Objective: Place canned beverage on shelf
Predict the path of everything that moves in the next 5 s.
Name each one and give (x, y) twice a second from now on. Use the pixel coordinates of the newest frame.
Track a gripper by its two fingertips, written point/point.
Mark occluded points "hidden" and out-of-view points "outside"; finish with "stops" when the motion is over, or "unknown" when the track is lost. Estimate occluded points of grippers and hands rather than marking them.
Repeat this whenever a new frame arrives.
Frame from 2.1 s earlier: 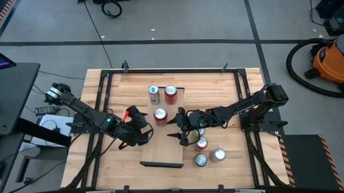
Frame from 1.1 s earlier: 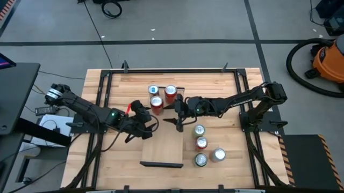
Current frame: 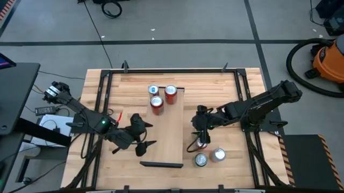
light green can: hidden hidden hidden hidden (195, 116) (185, 120) hidden (173, 111) stops
robot's left gripper: (153, 126)/(157, 141) (158, 122)/(161, 138) (162, 117)/(165, 135) (163, 114)/(166, 133) (163, 115)/(166, 133) (163, 115)/(166, 134) (158, 126)/(160, 145) (156, 126)/(158, 145) (156, 124)/(159, 144) (157, 122)/(160, 142) (157, 125)/(160, 144)
robot's right gripper: (192, 133)/(191, 122) (196, 134)/(197, 121) (204, 130)/(202, 117) (204, 126)/(200, 115) (204, 120)/(200, 107) (189, 124)/(185, 111) (181, 119)/(179, 106) (176, 116)/(173, 102) (174, 116)/(171, 102) (174, 117)/(170, 103) (186, 121)/(183, 106)

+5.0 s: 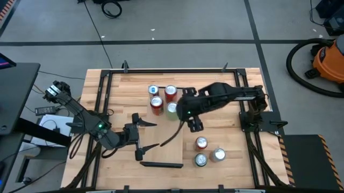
robot's left gripper: (157, 125)/(160, 144) (160, 120)/(163, 138) (166, 123)/(166, 142) (169, 115)/(170, 134) (173, 119)/(172, 137) (167, 123)/(168, 141) (165, 126)/(166, 144) (164, 123)/(167, 141) (164, 113)/(169, 130) (171, 109)/(176, 125) (173, 109)/(180, 125)
robot's right gripper: (186, 121)/(183, 106) (198, 129)/(196, 113) (191, 136)/(191, 121) (181, 130)/(183, 115) (178, 128)/(178, 112) (175, 121)/(175, 106) (175, 118)/(175, 103) (176, 119)/(174, 104) (184, 119)/(184, 105) (186, 123)/(187, 109) (186, 122)/(186, 108)

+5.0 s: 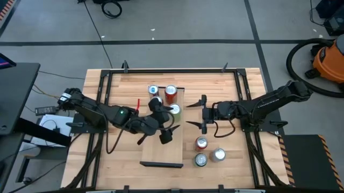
robot's left gripper: (173, 109)/(180, 125) (181, 112)/(186, 128) (174, 107)/(181, 124) (171, 104)/(178, 120) (167, 105)/(174, 120) (167, 106)/(174, 121) (168, 108)/(175, 124) (172, 107)/(178, 122) (173, 110)/(179, 125) (175, 112)/(181, 127) (174, 109)/(180, 124)
robot's right gripper: (186, 122)/(186, 108) (191, 135)/(187, 121) (183, 131)/(181, 117) (180, 116)/(182, 103) (180, 110)/(184, 98) (182, 127)/(181, 113) (183, 135)/(180, 121) (177, 135)/(175, 121) (177, 131)/(176, 117) (179, 129)/(178, 115) (179, 127)/(179, 113)

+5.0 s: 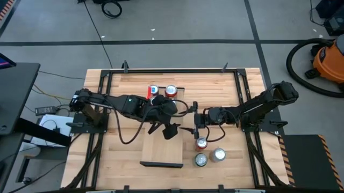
robot's left gripper: (174, 109)/(180, 124) (173, 103)/(180, 118) (174, 109)/(180, 123) (176, 111)/(181, 126) (175, 111)/(180, 126) (172, 101)/(178, 118) (170, 110)/(175, 127) stops
robot's right gripper: (179, 127)/(179, 113) (182, 125)/(182, 111) (182, 125)/(182, 111) (181, 122)/(182, 108) (181, 112)/(185, 99) (183, 120)/(184, 106) (185, 133)/(183, 118) (183, 140)/(179, 126) (177, 122)/(179, 108) (182, 134)/(181, 120) (181, 142)/(177, 127)

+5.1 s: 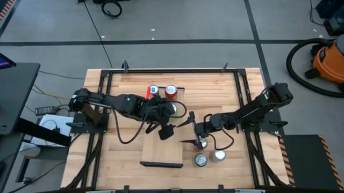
light green can: (171, 113) hidden (167, 114) (167, 114) (167, 114) (169, 111) (170, 108) (170, 106) (170, 106) (170, 106) hidden
robot's left gripper: (170, 111)/(175, 126) (171, 113)/(177, 128) (168, 112)/(174, 127) (166, 122)/(171, 139) (164, 126)/(168, 142) (166, 118)/(171, 134) (168, 116)/(172, 132) (173, 113)/(179, 129) (181, 120)/(186, 136) (178, 120)/(183, 137) (171, 103)/(177, 119)
robot's right gripper: (180, 141)/(176, 127) (175, 129)/(176, 115) (179, 127)/(179, 113) (182, 140)/(179, 126) (181, 138)/(178, 124) (181, 138)/(178, 123) (182, 132)/(181, 118) (180, 128)/(180, 114) (190, 136)/(186, 122) (197, 143)/(192, 129) (198, 141)/(193, 127)

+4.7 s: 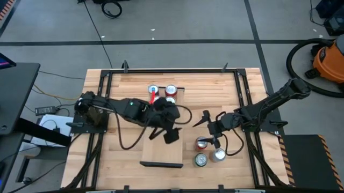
red soda can: (201, 144) (201, 144) (201, 144) (201, 144) (201, 144) (201, 144) (201, 144) (201, 144) (200, 142) (197, 133) (195, 120)
robot's left gripper: (176, 112)/(182, 128) (171, 103)/(176, 119) (169, 105)/(173, 121) (175, 108)/(178, 124) (178, 109)/(185, 124) (183, 128)/(186, 146) (178, 136)/(182, 153) (176, 129)/(181, 146) (172, 132)/(177, 149) (173, 130)/(178, 146) (174, 127)/(181, 143)
robot's right gripper: (197, 141)/(193, 127) (198, 141)/(194, 127) (198, 141)/(194, 127) (198, 141)/(194, 127) (196, 135)/(194, 121) (199, 138)/(196, 125) (203, 146)/(199, 132) (204, 148)/(199, 134) (203, 150)/(197, 137) (197, 138)/(196, 125) (191, 122)/(195, 110)

